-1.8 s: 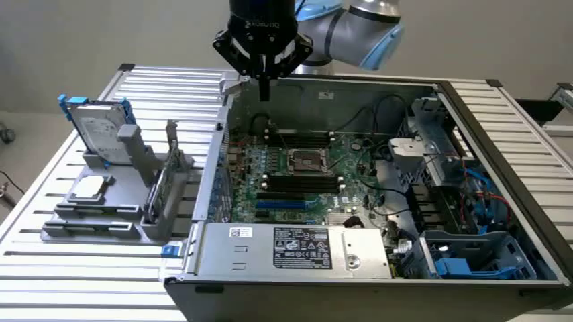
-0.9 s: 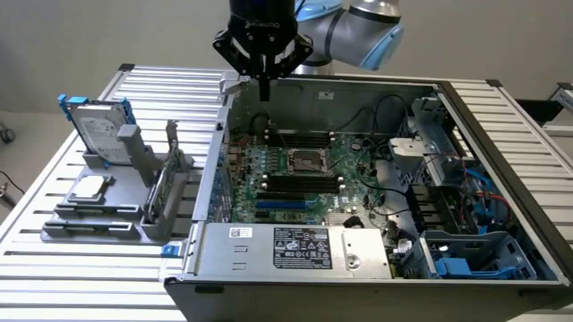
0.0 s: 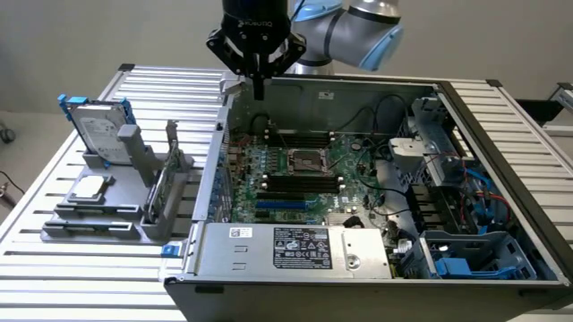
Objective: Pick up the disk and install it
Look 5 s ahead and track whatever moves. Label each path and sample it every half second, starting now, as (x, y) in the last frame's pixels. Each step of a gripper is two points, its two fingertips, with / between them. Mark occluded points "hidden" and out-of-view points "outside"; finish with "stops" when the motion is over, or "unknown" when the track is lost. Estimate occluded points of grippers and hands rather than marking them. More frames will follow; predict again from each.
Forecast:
gripper: (261, 96)/(261, 96) (246, 93)/(246, 93) (232, 90)/(231, 89) (220, 86)/(219, 86) (208, 84)/(208, 84) (195, 81)/(195, 81) (181, 80)/(181, 80) (168, 81)/(167, 81) (155, 79)/(155, 79) (143, 75)/(143, 75) (132, 72)/(131, 72)

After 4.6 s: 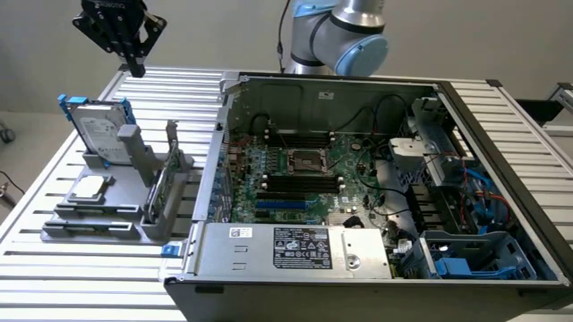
gripper: (141, 74)/(141, 74) (130, 71)/(129, 71) (117, 71)/(116, 71) (103, 72)/(102, 71) (89, 73)/(89, 73) (76, 74)/(75, 74) (71, 76)/(71, 76) stops

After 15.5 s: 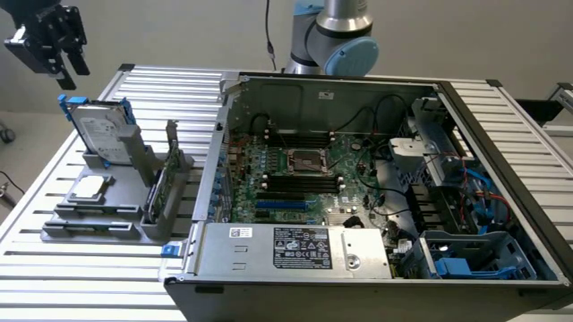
gripper: (82, 75)/(71, 87) (83, 75)/(69, 90) (82, 78)/(68, 94) (81, 81)/(67, 97) (80, 84)/(65, 100) (79, 88)/(64, 105) (80, 93)/(66, 110) (83, 97)/(68, 114) (84, 100)/(70, 117) (86, 102)/(73, 119) (88, 104)/(75, 121)

